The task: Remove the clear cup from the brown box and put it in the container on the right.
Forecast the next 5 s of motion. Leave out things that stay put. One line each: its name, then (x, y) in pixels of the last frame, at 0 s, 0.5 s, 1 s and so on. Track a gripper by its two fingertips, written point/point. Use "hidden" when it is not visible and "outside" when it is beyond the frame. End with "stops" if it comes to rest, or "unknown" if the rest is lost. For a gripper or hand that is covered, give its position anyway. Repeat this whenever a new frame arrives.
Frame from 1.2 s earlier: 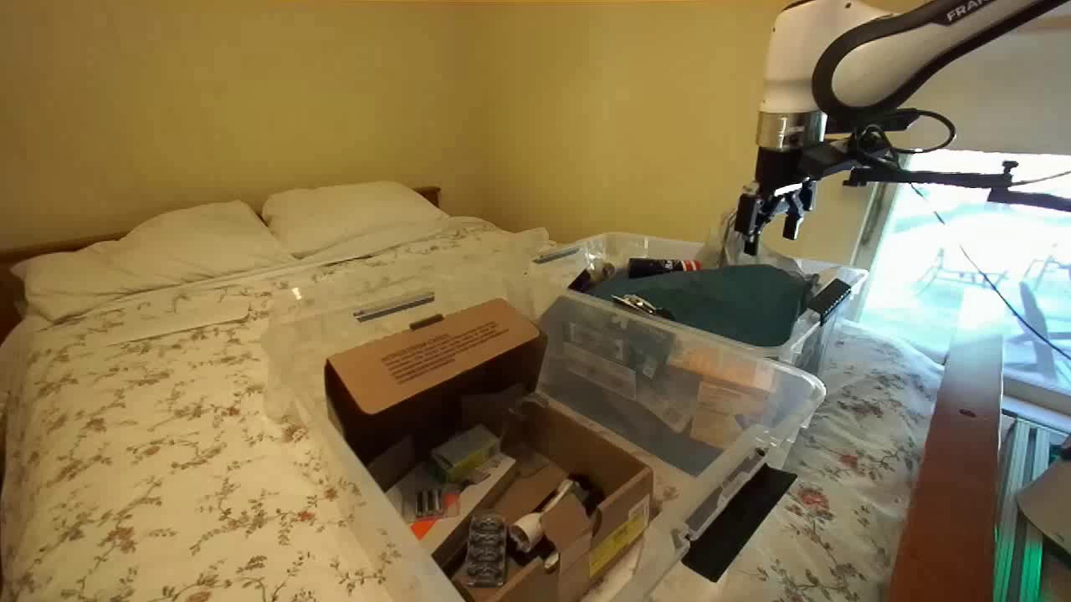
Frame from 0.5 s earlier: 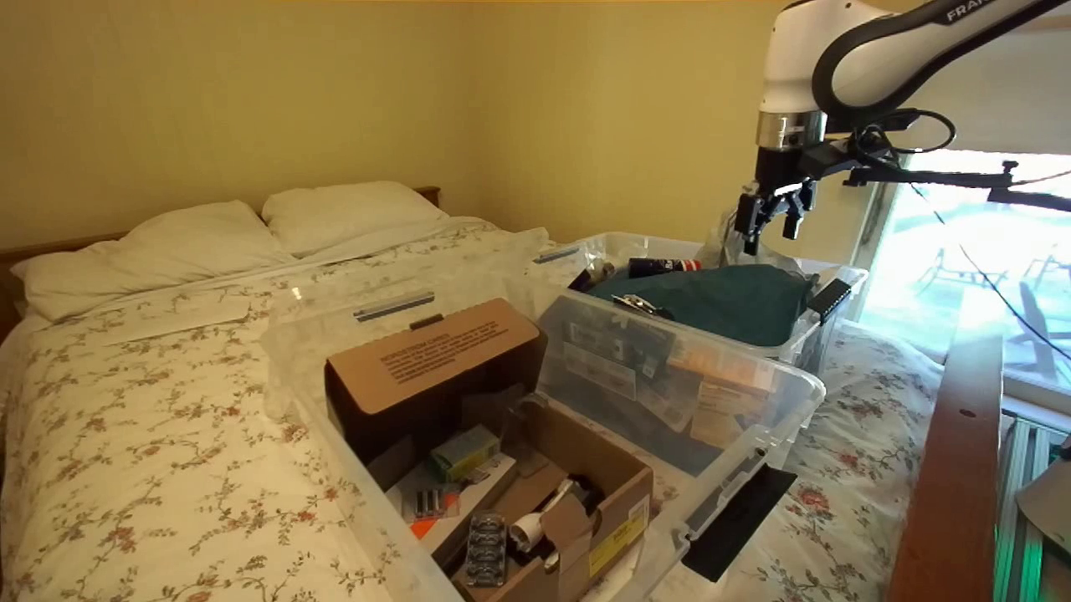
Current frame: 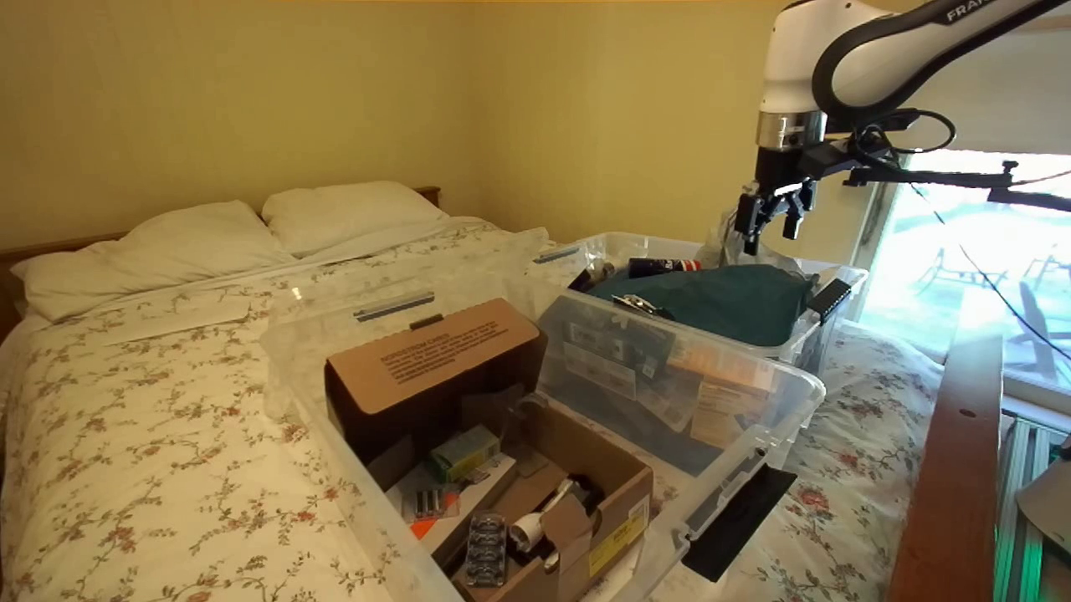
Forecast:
gripper: (787, 237)/(751, 253) (787, 237)/(751, 253) (764, 252)/(731, 270) (702, 239)/(669, 259) (675, 283)/(643, 313) (648, 305)/(609, 332) (585, 320)/(532, 351) (575, 347)/(525, 389) (588, 383)/(539, 425) (549, 394)/(497, 429) (549, 382)/(501, 415)

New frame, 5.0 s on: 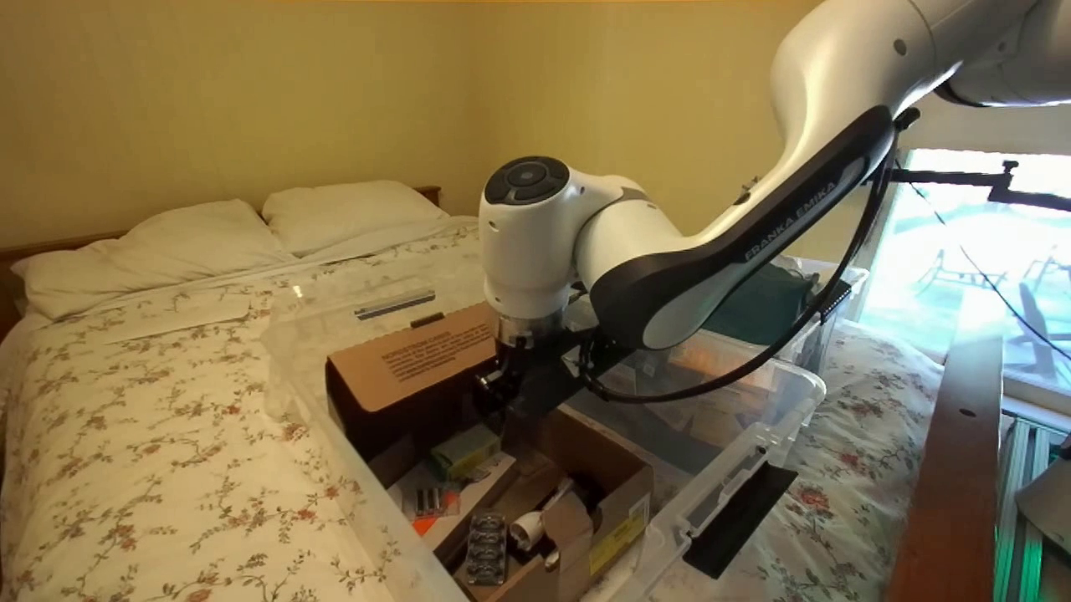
clear plastic cup: (524, 425) (524, 425) (522, 426) (505, 421) (490, 386) (525, 344) (563, 273) (579, 228) (595, 236) (602, 261) (603, 268)
brown cardboard box: (487, 455) (487, 455) (486, 456) (473, 458) (461, 451) stops
clear plastic storage bin: (539, 445) (539, 445) (537, 445) (525, 448) stops
small green and yellow box: (465, 453) (465, 453) (465, 455) (453, 457) (424, 472) (410, 502) stops
gripper: (549, 382)/(501, 415) (554, 385)/(511, 418) (549, 407)/(519, 430) (536, 405)/(528, 411) (517, 349)/(517, 349) (561, 318)/(561, 318) (598, 229)/(598, 229) (603, 198)/(603, 198) (600, 201)/(600, 201) (602, 218)/(581, 217) (594, 207)/(544, 206)

